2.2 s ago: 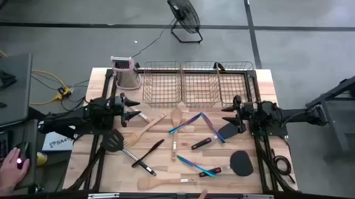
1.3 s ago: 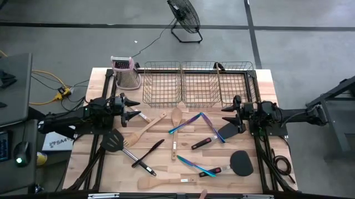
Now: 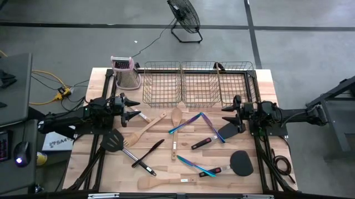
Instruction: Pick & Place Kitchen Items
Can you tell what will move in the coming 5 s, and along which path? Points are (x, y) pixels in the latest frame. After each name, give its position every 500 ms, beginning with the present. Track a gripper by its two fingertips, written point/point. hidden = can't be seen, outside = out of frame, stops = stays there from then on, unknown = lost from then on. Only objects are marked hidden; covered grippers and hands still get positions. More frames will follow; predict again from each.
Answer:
robot's right gripper: (222, 117)/(221, 110) (222, 110)/(221, 105) (221, 106)/(220, 104) (212, 104)/(213, 103) (206, 118)/(210, 116) (211, 128)/(215, 126) (211, 130)/(216, 128) stops

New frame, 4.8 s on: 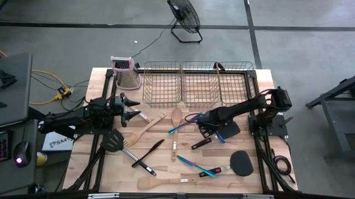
iridescent purple knife: (212, 127) (212, 127) (212, 127) (212, 129) (211, 130) (211, 124) (217, 110) (227, 94) (236, 78) (239, 75) (240, 77)
robot's right gripper: (213, 130)/(217, 128) (213, 131)/(216, 129) (214, 131)/(215, 130) (212, 131)/(213, 131) (213, 132)/(214, 131) (211, 128)/(212, 127) (219, 108)/(220, 107) (226, 88)/(227, 88) (238, 80)/(239, 80) (242, 79)/(242, 79) (240, 82)/(241, 82)

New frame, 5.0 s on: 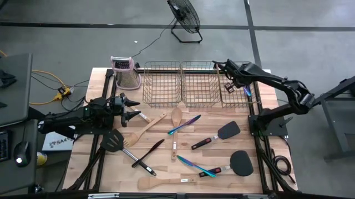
iridescent purple knife: (240, 77) (239, 79) (238, 80) (236, 82) (234, 85) (232, 88) stops
robot's right gripper: (240, 83)/(241, 82) (238, 86)/(239, 86) (236, 84)/(237, 83) (236, 89)/(237, 89) (234, 93)/(235, 92) (233, 93)/(235, 92) (233, 93)/(234, 92) (231, 94)/(234, 92) (233, 89)/(236, 87) (234, 82)/(238, 81) (226, 87)/(229, 86)

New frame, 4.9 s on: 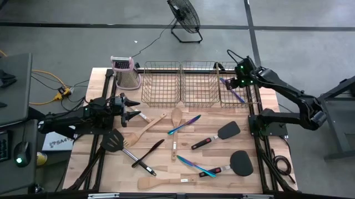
robot's right gripper: (229, 84)/(232, 84) (221, 96)/(223, 95) (216, 112)/(219, 111) (210, 124)/(212, 123) (198, 144)/(200, 142) (188, 161)/(189, 159) (196, 166)/(196, 165) (200, 166)/(202, 163) (199, 172)/(201, 164) (198, 170)/(200, 163) (197, 170)/(199, 164)

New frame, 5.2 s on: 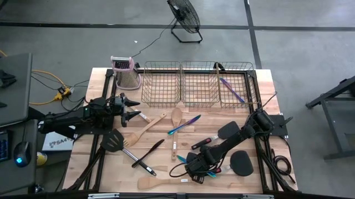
iridescent teal knife: (195, 166) (197, 164) (197, 164) (200, 162) (205, 156) (211, 137) (217, 112) (223, 94) (231, 82) (237, 77) (239, 77)
robot's right gripper: (197, 168)/(199, 162) (198, 165)/(199, 163) (199, 165)/(199, 164) (203, 164)/(203, 163) (208, 158)/(209, 157) (213, 137)/(214, 136) (221, 111)/(221, 110) (226, 95)/(227, 94) (233, 84)/(234, 84) (241, 83)/(242, 82) (242, 80)/(242, 79)

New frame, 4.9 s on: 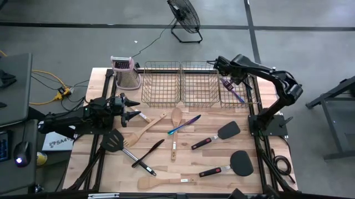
iridescent teal knife: (239, 76) (238, 78) (237, 79) (236, 81) (233, 85) (231, 87) stops
robot's right gripper: (241, 80)/(242, 79) (240, 82)/(241, 82) (237, 84)/(238, 84) (236, 87)/(237, 86) (234, 89)/(234, 89) (232, 90)/(233, 90) (230, 91)/(232, 90) (233, 90)/(235, 88) (234, 86)/(236, 85) (235, 81)/(238, 80) (232, 86)/(234, 85)

